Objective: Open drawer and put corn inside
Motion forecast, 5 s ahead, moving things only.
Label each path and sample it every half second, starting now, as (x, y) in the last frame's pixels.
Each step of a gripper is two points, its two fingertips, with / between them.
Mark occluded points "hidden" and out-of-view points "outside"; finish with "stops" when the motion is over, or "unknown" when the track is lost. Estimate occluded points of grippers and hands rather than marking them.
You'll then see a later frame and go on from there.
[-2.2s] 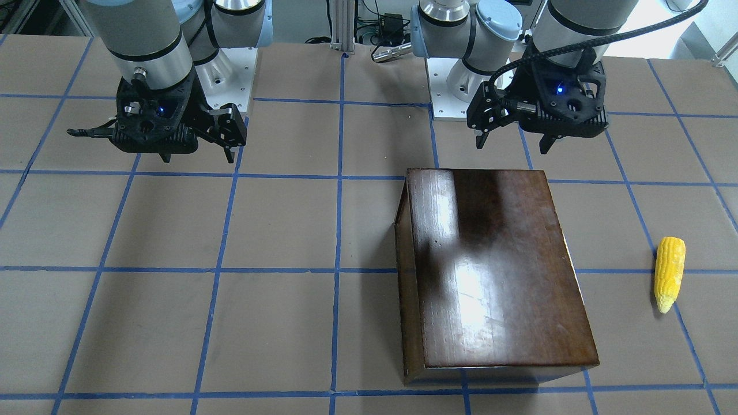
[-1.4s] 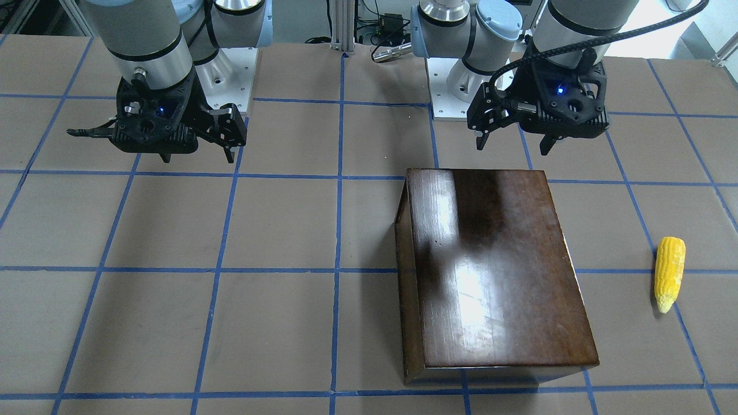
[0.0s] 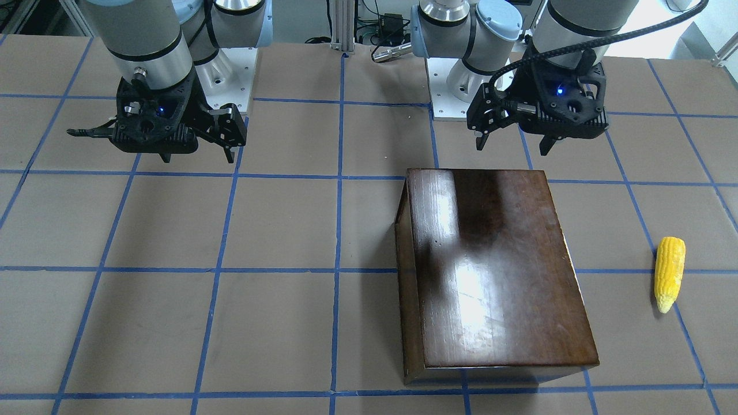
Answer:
robot's left gripper: (537, 152)/(480, 147) (529, 160)/(473, 154) (579, 178)/(525, 172) (637, 196)/(586, 191) (640, 231)/(591, 222) (638, 252)/(592, 244) (626, 261)/(584, 253) (617, 267)/(579, 258) (611, 268)/(573, 260) (604, 271)/(568, 262) (599, 274)/(563, 265)

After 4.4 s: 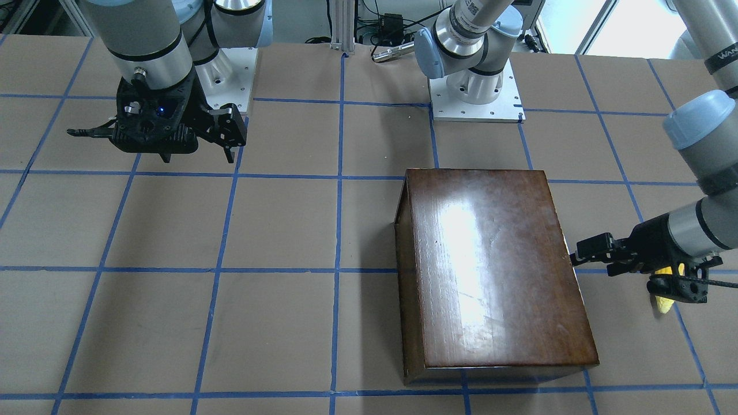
wooden drawer with metal handle: hidden hidden hidden hidden hidden (524, 271) (540, 271) (549, 270) (557, 270) stops
robot's left gripper: (604, 271)/(568, 262) (599, 274)/(564, 265) (598, 280)/(563, 269) (599, 281)/(563, 272) (607, 280)/(571, 275) (616, 279)/(581, 275) (632, 276)/(598, 274) (642, 273)/(608, 273) (649, 271)/(616, 271) stops

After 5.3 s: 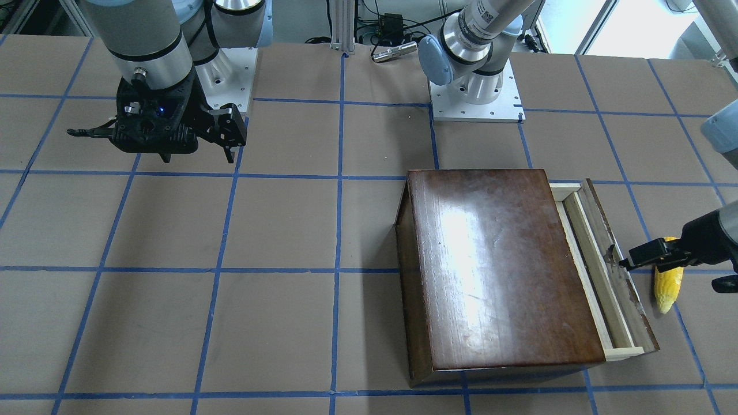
yellow corn cob: (669, 273) (669, 273) (669, 273) (669, 273) (669, 273) (669, 273) (669, 273) (670, 274) (672, 274) (694, 273) (706, 271)
robot's left gripper: (654, 268)/(620, 268) (670, 264)/(632, 262) (688, 264)/(649, 258) (698, 269)/(657, 256) (703, 273)/(662, 256) (698, 273)/(660, 254) (692, 274)/(656, 256) (682, 272)/(661, 261) (680, 269)/(670, 264) (698, 268)/(687, 263) (716, 263)/(705, 259)

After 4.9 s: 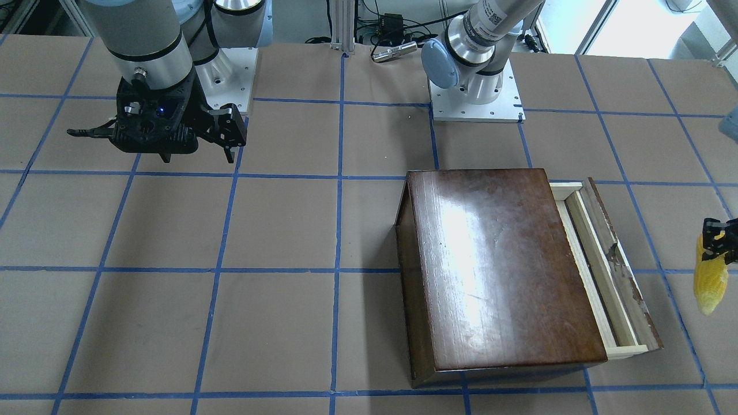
yellow corn cob: (710, 272) (693, 269) (676, 267) (648, 265) (618, 263) (602, 267) (588, 270) stops
robot's left gripper: (714, 265)/(702, 261) (712, 262)/(700, 259) (673, 253)/(660, 252) (630, 245)/(619, 246) (616, 247)/(605, 248) (614, 248)/(593, 250) (634, 242)/(587, 246) (642, 221)/(590, 225) (618, 178)/(561, 182) (554, 158)/(495, 157) (538, 166)/(479, 165)

